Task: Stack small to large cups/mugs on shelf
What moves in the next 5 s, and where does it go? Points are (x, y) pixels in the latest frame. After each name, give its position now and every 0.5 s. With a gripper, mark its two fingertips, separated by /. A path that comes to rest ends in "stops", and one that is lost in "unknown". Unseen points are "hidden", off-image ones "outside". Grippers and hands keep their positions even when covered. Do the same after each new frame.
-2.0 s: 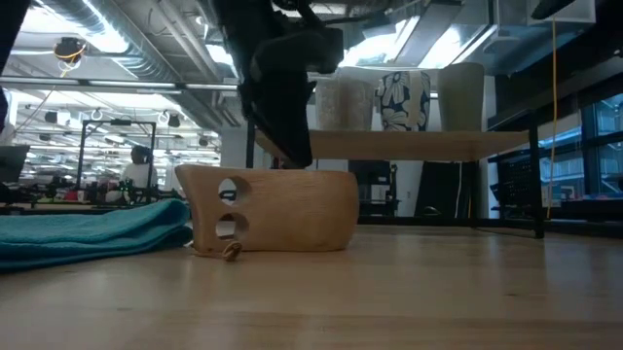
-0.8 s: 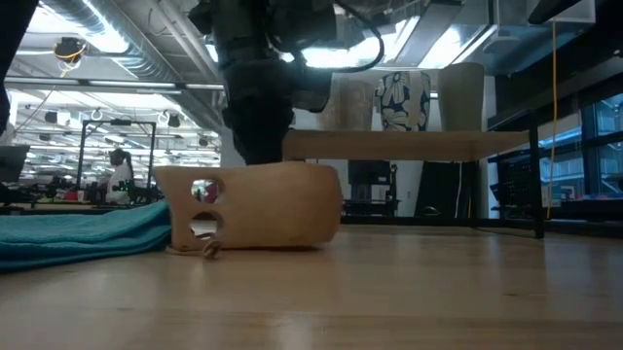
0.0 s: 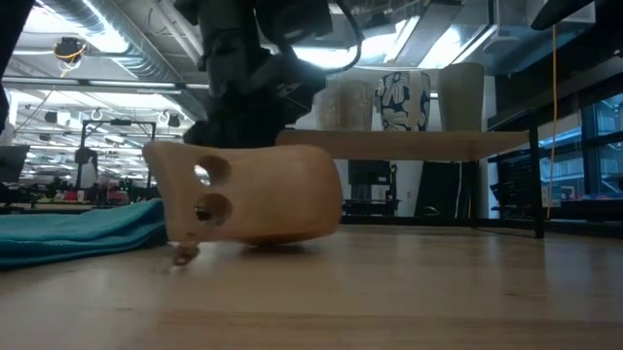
wooden cup with two-hole handle: (246, 193) (253, 172) (231, 202) (204, 203) (188, 204) stops
robot's left gripper: (256, 197)/(257, 197) (251, 176)/(253, 176) (217, 171)/(227, 170) (195, 165)/(207, 163) (180, 144)/(193, 143) (151, 139)/(161, 140) (155, 142)/(171, 141) (140, 26)/(152, 18) outside outside (128, 101)/(141, 99)
robot's right gripper: outside/(536, 29) outside/(538, 29) outside/(541, 28) outside/(547, 27) outside/(545, 22) outside/(537, 19) outside/(520, 15) outside/(521, 13) outside/(523, 16) stops

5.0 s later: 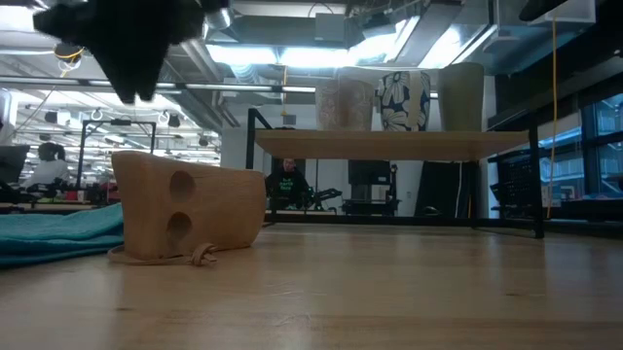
wooden cup with two-hole handle: (189, 206) (189, 206) (186, 206) (182, 206) (178, 206) (176, 204) (177, 185) (205, 140) (246, 86) (279, 48) (278, 75)
robot's left gripper: (128, 101)/(141, 99) (157, 136)/(172, 133) (150, 164)/(167, 161) (160, 176)/(177, 173) (159, 195)/(176, 192) (159, 195)/(175, 192) (170, 193)/(173, 193) (205, 149)/(208, 149) (254, 62)/(256, 61) (250, 61)/(252, 60) (252, 77)/(254, 77)
robot's right gripper: outside/(524, 20) outside/(525, 22) outside/(525, 26) outside/(529, 30) outside/(533, 33) (506, 1)/(534, 33) (506, 1)/(535, 33) (506, 1)/(535, 33) outside/(535, 29) outside/(540, 24) outside/(541, 23)

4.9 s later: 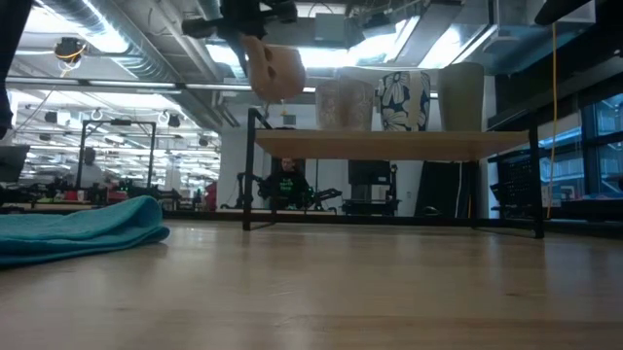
wooden cup with two-hole handle: (275, 71) (288, 89) (290, 98) (293, 108) (296, 108) stops
robot's left gripper: (250, 75)/(252, 75) (264, 92)/(266, 92) (266, 102)/(268, 102) (270, 112)/(272, 112) (272, 115)/(274, 114) stops

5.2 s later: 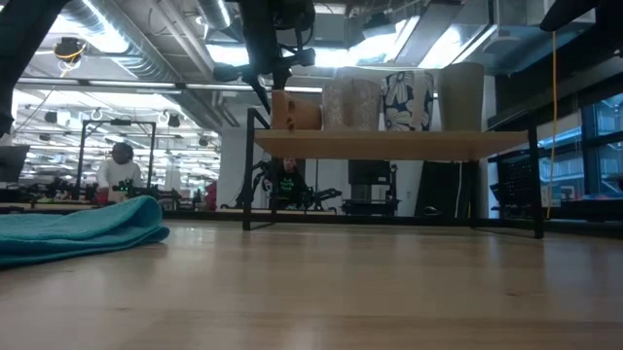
robot's left gripper: (271, 114)/(278, 112) (272, 113)/(281, 112) (275, 104)/(284, 102) (256, 77)/(261, 76) (257, 91)/(257, 91) (262, 106)/(262, 106) (277, 107)/(277, 107) (265, 98)/(265, 98) outside outside outside
robot's right gripper: outside/(546, 30) (521, 1)/(546, 31) (528, 3)/(553, 33) (525, 3)/(553, 34) outside/(552, 31) outside/(554, 32) (526, 0)/(555, 32) (531, 2)/(560, 34) outside outside outside

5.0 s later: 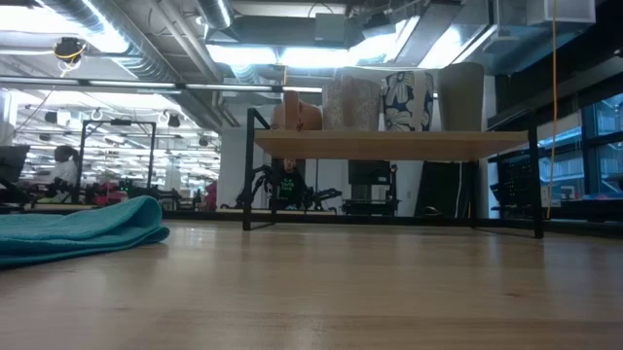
robot's left gripper: outside outside outside outside outside (166, 12)/(164, 8) (162, 68)/(159, 65) (171, 105)/(170, 102) stops
robot's right gripper: outside outside outside outside outside outside outside outside/(529, 1) stops

